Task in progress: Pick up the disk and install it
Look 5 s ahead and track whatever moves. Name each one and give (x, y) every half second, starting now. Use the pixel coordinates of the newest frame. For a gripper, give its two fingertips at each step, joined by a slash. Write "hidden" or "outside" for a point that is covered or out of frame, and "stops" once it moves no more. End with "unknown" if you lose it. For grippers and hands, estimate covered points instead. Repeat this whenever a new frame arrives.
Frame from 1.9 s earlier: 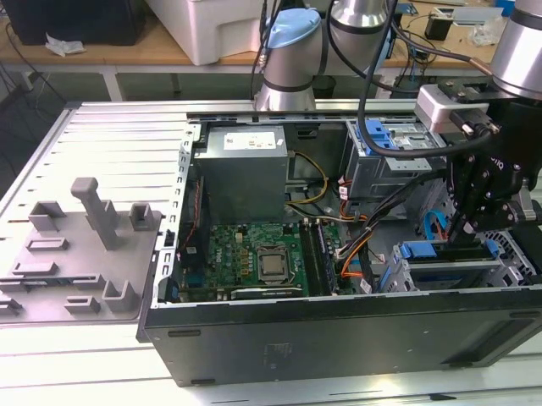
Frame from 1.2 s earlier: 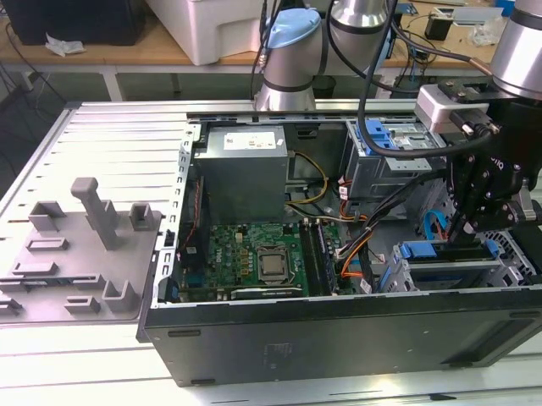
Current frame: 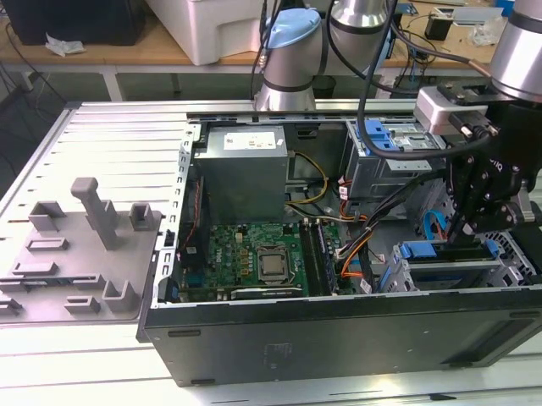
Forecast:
gripper: (458, 235)/(460, 239) (457, 236)/(460, 240) (457, 236)/(459, 240) (456, 237)/(459, 241) (456, 237)/(459, 241) (456, 238)/(459, 242) (456, 238)/(459, 241) (455, 236)/(460, 244) (452, 231)/(463, 248) (454, 228)/(465, 245) (458, 223)/(469, 240)

